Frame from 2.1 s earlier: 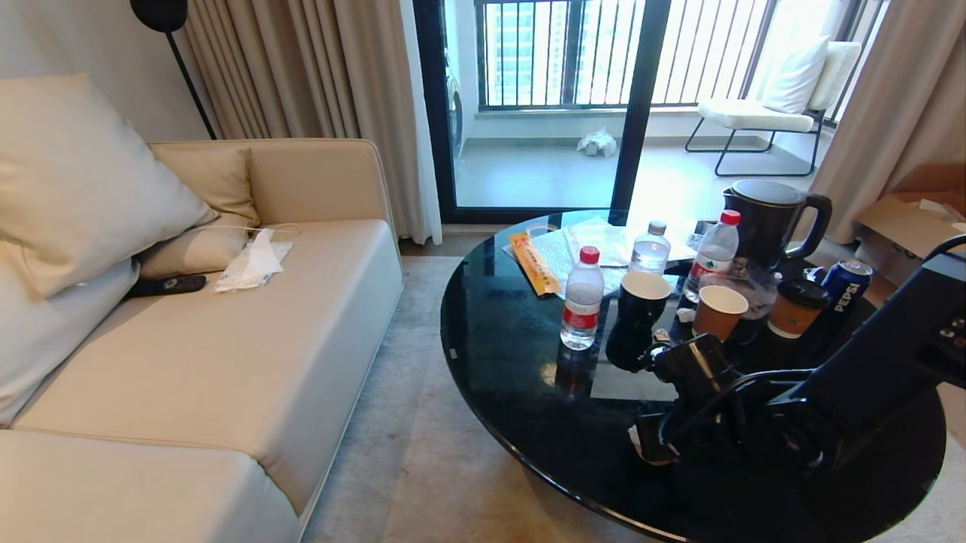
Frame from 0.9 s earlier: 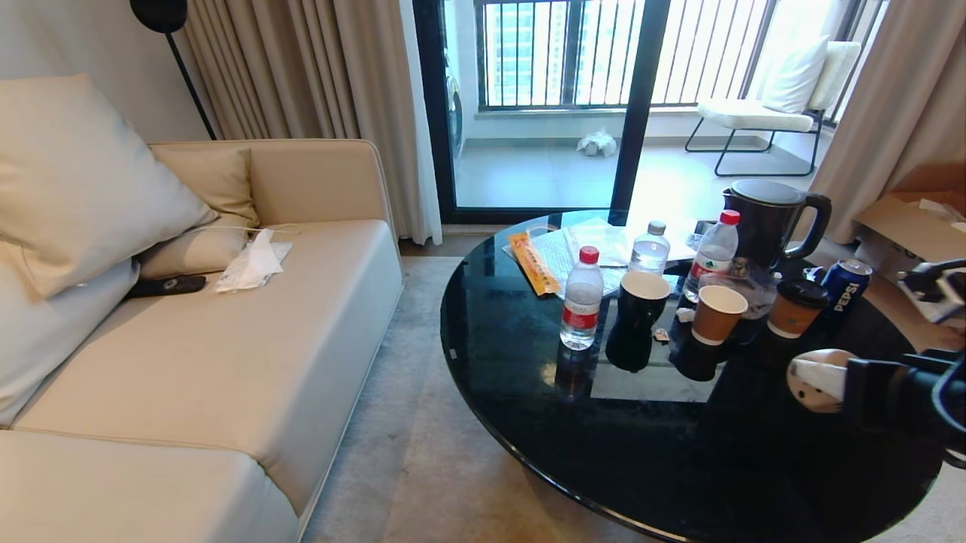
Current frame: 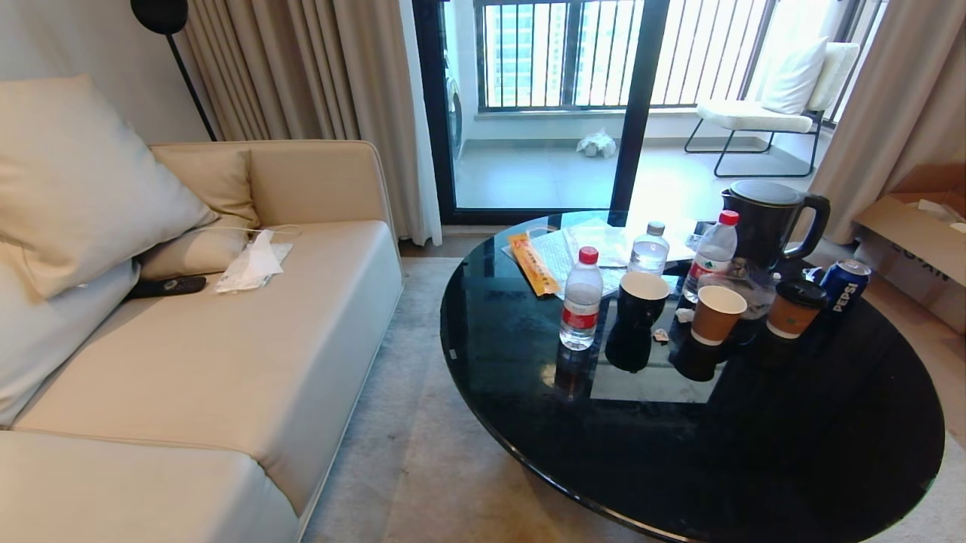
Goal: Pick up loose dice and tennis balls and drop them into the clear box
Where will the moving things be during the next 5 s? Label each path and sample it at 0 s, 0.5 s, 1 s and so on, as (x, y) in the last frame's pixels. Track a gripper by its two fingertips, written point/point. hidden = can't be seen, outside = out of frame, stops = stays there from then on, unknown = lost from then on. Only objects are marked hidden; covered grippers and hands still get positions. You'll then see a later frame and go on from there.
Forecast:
clear plastic lid: hidden hidden hidden hidden hidden hidden hidden (891, 537) (886, 531) (873, 520) (784, 464)

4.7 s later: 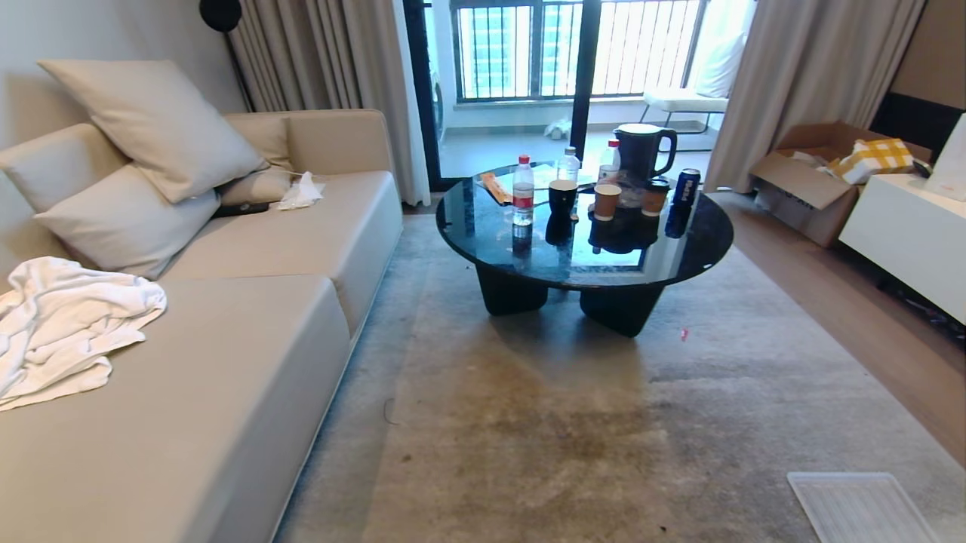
clear plastic lid: (866, 516) (745, 441) (642, 397) (612, 383) (583, 369) (556, 354) (557, 329) (560, 304) (562, 278) (566, 253) (568, 242)
yellow-green tennis ball: hidden (859, 537) (747, 469) (715, 446) (682, 423) (652, 400) (656, 377) (661, 354) (667, 332) (676, 311) (680, 303)
yellow-green tennis ball: hidden hidden (767, 517) (735, 492) (703, 466) (673, 441) (677, 419) (682, 398) (688, 378) (695, 359) (698, 351)

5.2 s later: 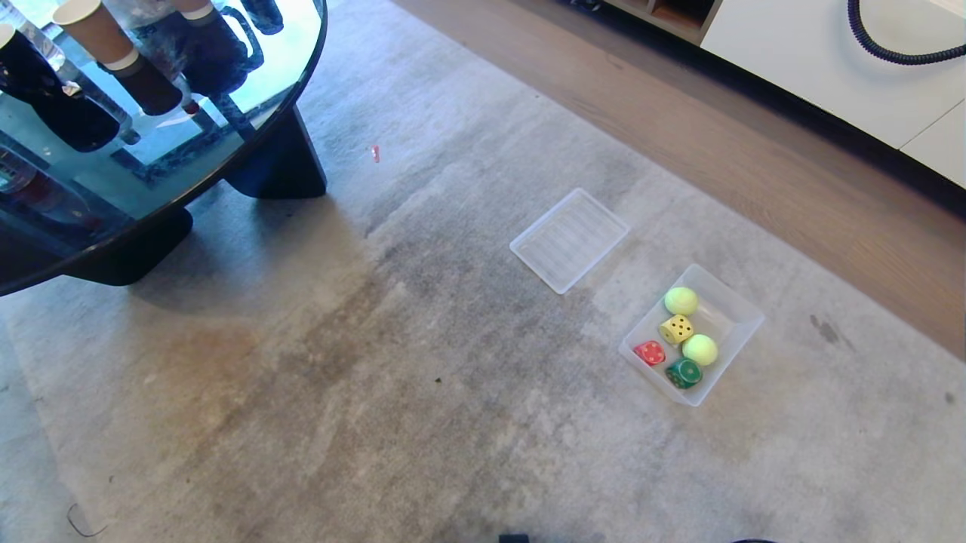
white die with black dots: hidden hidden hidden hidden hidden hidden hidden hidden (850, 256) (831, 237) (824, 228)
clear plastic lid: (569, 240) (573, 217) (581, 187) (591, 155) (605, 117) (619, 82) (623, 72) stops
yellow-green tennis ball: (681, 302) (691, 285) (706, 262) (725, 240) (750, 216) (775, 194) (783, 189) (785, 189) (785, 189) (785, 189) (797, 189)
yellow-green tennis ball: (699, 350) (707, 336) (722, 318) (738, 300) (759, 282) (782, 267) stops
robot's right gripper: outside outside outside outside outside outside outside outside (848, 240)/(889, 255) (842, 216)/(880, 232) (853, 209)/(916, 236)

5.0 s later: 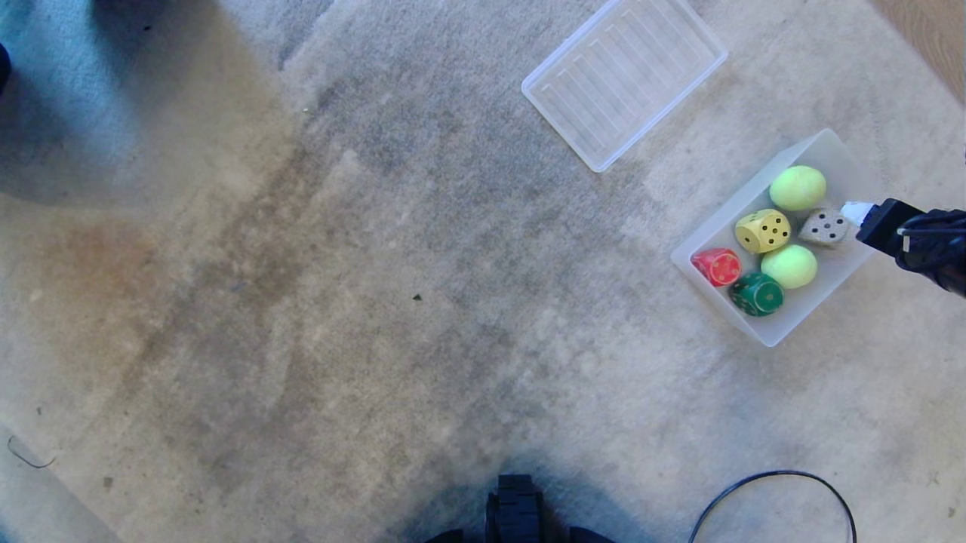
white die with black dots: (824, 228) (818, 237) (818, 237) (818, 237) (818, 237) (820, 238) (842, 256) (864, 273) (920, 333) (928, 353) (924, 408)
clear plastic lid: (623, 72) (623, 72) (623, 72) (623, 72) (623, 72) (626, 73) (658, 80) (691, 88) (786, 127) (800, 145) (800, 202)
yellow-green tennis ball: (797, 189) (800, 192) (800, 192) (800, 192) (800, 192) (802, 193) (826, 210) (851, 227) (915, 286) (923, 308) (921, 364)
yellow-green tennis ball: (788, 267) (783, 264) (783, 264) (783, 264) (783, 264) (785, 265) (806, 280) (828, 295) (884, 349) (890, 370) (886, 424)
robot's right gripper: (853, 209)/(916, 236) (857, 238)/(927, 267) (962, 329)/(964, 331) outside outside outside stops

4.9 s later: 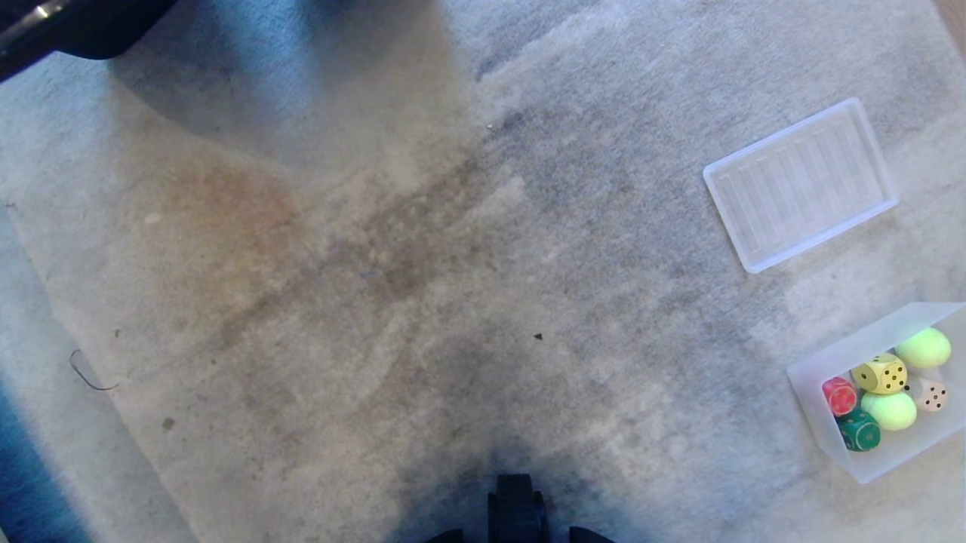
white die with black dots: (925, 394) (920, 449) (919, 465) stops
clear plastic lid: (800, 186) (800, 246) (800, 263) (800, 264) (800, 264) (800, 264) (800, 264) (800, 264) (803, 266) (811, 264) (834, 243)
yellow-green tennis ball: (922, 348) (918, 406) (918, 423) stops
yellow-green tennis ball: (887, 409) (884, 465) (883, 482) stops
robot's right gripper: outside outside outside outside outside (877, 300)/(878, 301) (796, 307)/(819, 337) (783, 324)/(809, 373) (780, 329)/(794, 357) (791, 336)/(792, 338) (832, 317)/(833, 318)

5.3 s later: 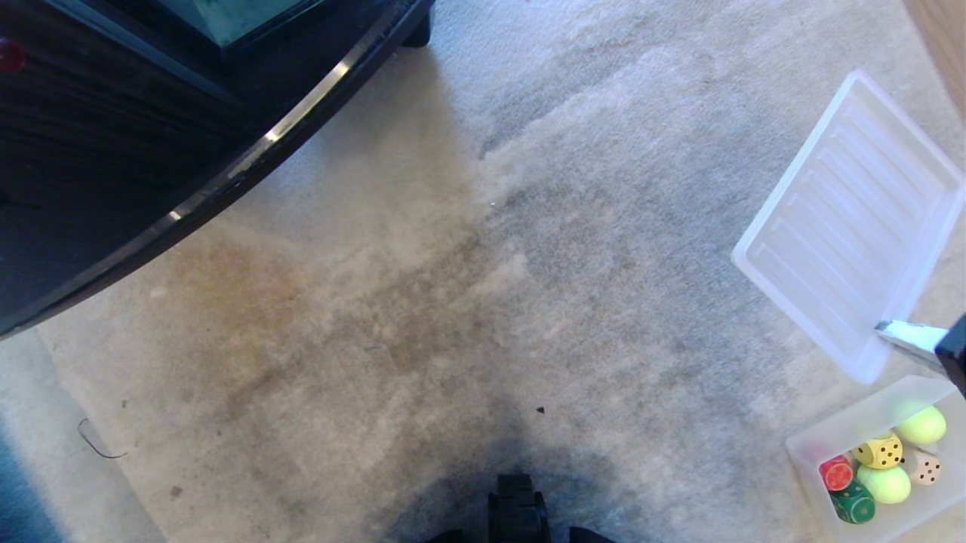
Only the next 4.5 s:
clear plastic lid: (851, 225) (886, 354) (892, 443) (898, 437) (897, 437) (896, 437) (896, 437) (896, 437) (891, 437) (886, 437)
robot's right gripper: (888, 330)/(889, 332) outside outside stops

